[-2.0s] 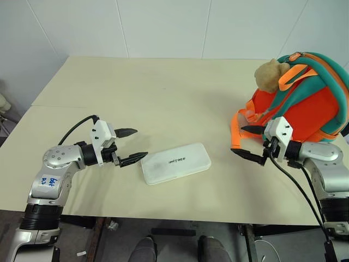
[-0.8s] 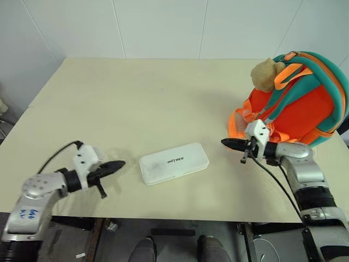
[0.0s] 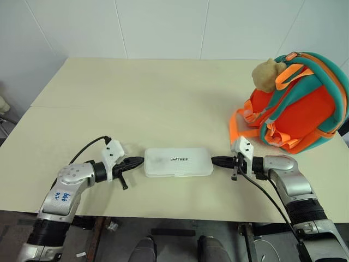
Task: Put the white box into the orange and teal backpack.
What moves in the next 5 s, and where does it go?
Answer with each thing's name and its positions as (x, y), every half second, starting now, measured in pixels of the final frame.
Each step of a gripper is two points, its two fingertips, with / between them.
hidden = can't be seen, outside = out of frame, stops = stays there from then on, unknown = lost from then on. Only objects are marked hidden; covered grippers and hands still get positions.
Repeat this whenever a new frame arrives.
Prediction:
white plastic box: (178, 162) (186, 158) (187, 159) (187, 159) (187, 159) (184, 159) (181, 159) (182, 162) (179, 162) (170, 158) (157, 149)
orange and teal backpack: (301, 102) (298, 102) (298, 102) (298, 102) (298, 102) (301, 102) (304, 103) (304, 103) (303, 103) (300, 101) (292, 95)
tan plush zipper charm: (268, 75) (266, 75) (266, 75) (266, 75) (266, 75) (268, 75) (272, 76) (272, 76) (271, 76) (267, 72) (258, 63)
left gripper: (144, 159)/(144, 160) (151, 149)/(151, 150) (147, 149)/(147, 151) (132, 145)/(143, 159) (146, 154)/(152, 156) (156, 156)/(162, 155) (167, 157)/(172, 153) (168, 162)/(172, 159) (166, 165)/(169, 163) (158, 162)/(161, 159) (148, 154)/(150, 151)
right gripper: (211, 158)/(211, 160) (220, 157)/(219, 160) (220, 152)/(218, 160) (240, 144)/(232, 163) (231, 156)/(225, 174) (223, 156)/(217, 175) (214, 157)/(208, 176) (226, 154)/(218, 173) (258, 128)/(247, 140) (268, 104)/(259, 108) (251, 88)/(244, 90)

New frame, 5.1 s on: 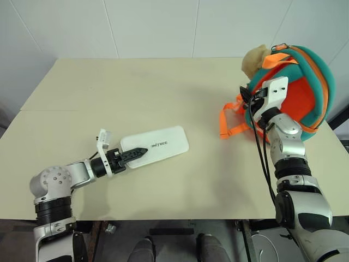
white plastic box: (155, 147) (131, 132) (123, 127) (139, 123) (158, 116) (180, 110) (213, 111) hidden hidden hidden hidden
orange and teal backpack: (291, 94) (240, 106) (229, 118) (230, 119) (233, 121) stops
tan plush zipper charm: (256, 62) (188, 106) (197, 117) (200, 119) (201, 123) (198, 122) (194, 121) stops
left gripper: (146, 153)/(148, 150) (124, 141)/(126, 137) (117, 138)/(118, 134) (132, 129)/(135, 132) (150, 118)/(152, 126) (171, 107)/(172, 120) (202, 105)/(206, 116) (168, 79)/(173, 108) (168, 104)/(173, 126) (182, 100)/(184, 105) (193, 104)/(195, 109)
right gripper: (248, 85)/(240, 86) (197, 134)/(196, 138) (219, 146)/(220, 151) (220, 148)/(220, 152) (218, 151)/(219, 155) (216, 153)/(216, 157) (212, 154)/(213, 158) (212, 154)/(212, 158) stops

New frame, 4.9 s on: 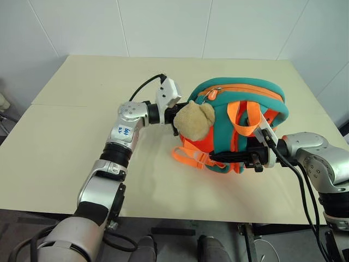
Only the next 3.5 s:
tan plush zipper charm: (194, 121) (192, 124) (192, 122) (181, 114) (161, 102) (159, 108) (162, 121) (165, 133)
left gripper: (197, 105)/(199, 109) (173, 99)/(177, 109) (174, 108)/(181, 136) (177, 103)/(183, 122) (157, 95)/(160, 105) (151, 103)/(155, 114) (142, 120)/(148, 136) (133, 136)/(140, 158)
right gripper: (209, 154)/(210, 158) (209, 155)/(209, 158) (209, 153)/(209, 157) (208, 154)/(209, 157) (209, 153)/(209, 157) (213, 151)/(211, 158) (222, 147)/(216, 161) (231, 143)/(220, 165)

